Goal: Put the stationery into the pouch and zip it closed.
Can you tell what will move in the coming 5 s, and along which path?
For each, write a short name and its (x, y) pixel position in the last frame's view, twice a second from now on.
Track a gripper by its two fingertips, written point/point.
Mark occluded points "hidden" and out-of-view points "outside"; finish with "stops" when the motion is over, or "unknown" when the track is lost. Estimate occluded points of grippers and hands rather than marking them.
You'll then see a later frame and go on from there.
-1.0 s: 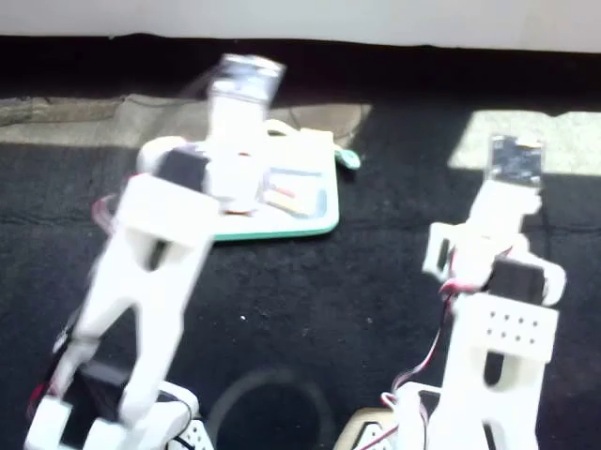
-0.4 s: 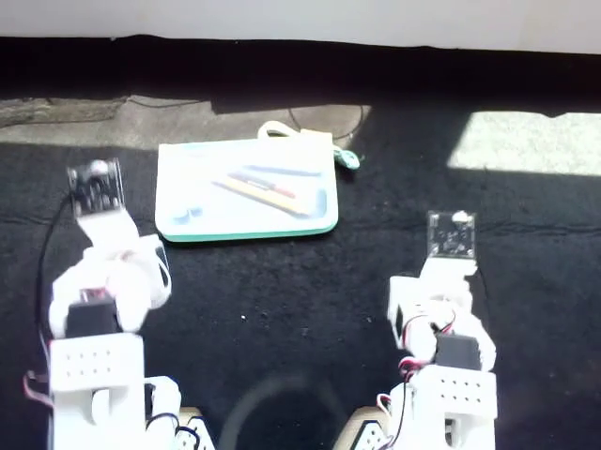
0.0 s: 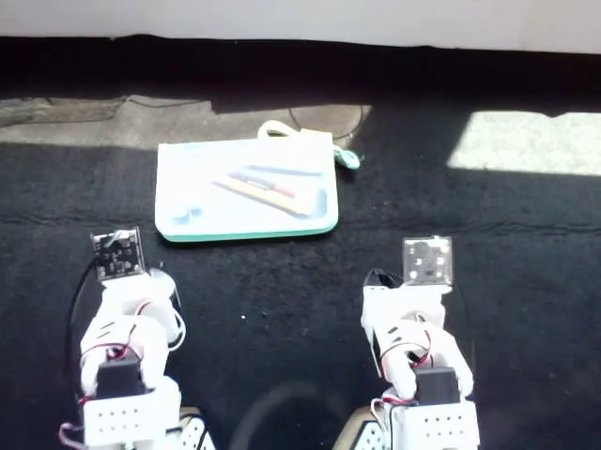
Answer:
left gripper: (142, 279)/(161, 272) (157, 320)/(169, 320) stops
right gripper: (401, 276)/(378, 272) (390, 320)/(372, 322) (390, 325)/(373, 327) stops

